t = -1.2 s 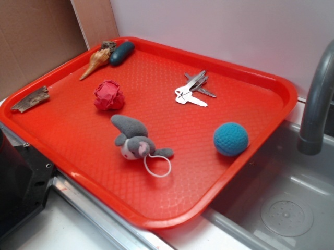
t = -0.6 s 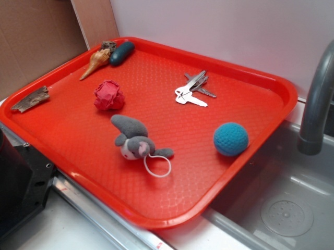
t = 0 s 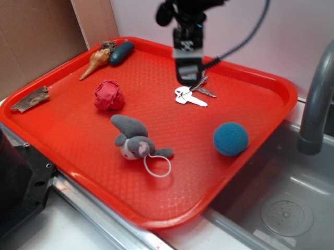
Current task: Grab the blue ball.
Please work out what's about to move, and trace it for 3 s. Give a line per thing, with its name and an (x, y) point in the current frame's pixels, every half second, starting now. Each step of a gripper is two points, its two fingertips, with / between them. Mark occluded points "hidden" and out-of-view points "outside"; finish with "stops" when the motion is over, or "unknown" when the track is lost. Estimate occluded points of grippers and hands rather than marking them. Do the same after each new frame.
blue ball: (231, 139) (231, 139) (232, 136) (234, 134) (237, 134) (223, 116) (169, 64)
black robot gripper: (189, 83)/(192, 51) (183, 104)/(213, 69) (191, 131)/(219, 94) (198, 157)/(226, 120) (209, 159)/(234, 125) (201, 139)/(222, 108) (155, 86)/(170, 59)

